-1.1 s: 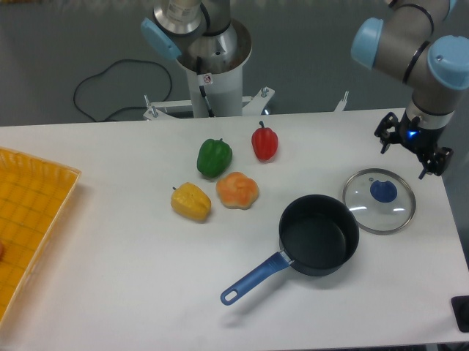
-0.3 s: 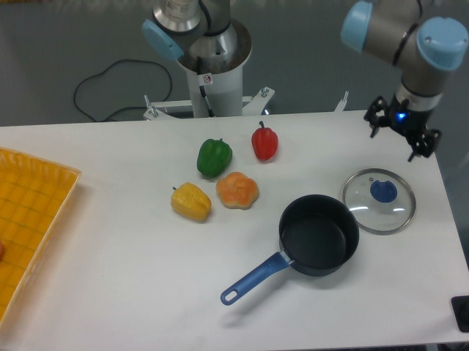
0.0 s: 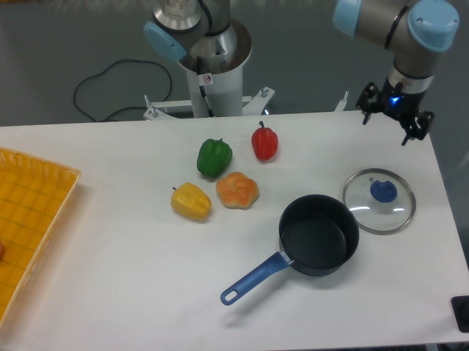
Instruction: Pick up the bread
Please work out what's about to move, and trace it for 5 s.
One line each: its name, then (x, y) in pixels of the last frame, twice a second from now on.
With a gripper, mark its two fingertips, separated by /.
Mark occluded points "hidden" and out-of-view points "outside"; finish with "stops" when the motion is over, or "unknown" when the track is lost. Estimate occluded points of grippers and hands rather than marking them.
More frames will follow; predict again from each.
gripper: (398, 139)/(363, 120) (368, 134)/(332, 120) (298, 125)/(261, 116) (260, 151)/(224, 144) (268, 174)/(232, 171) (256, 179)/(221, 175) (248, 186)/(213, 182) (249, 189)/(215, 185) (244, 191)/(215, 187) (237, 192)/(217, 189) (235, 194)/(221, 192)

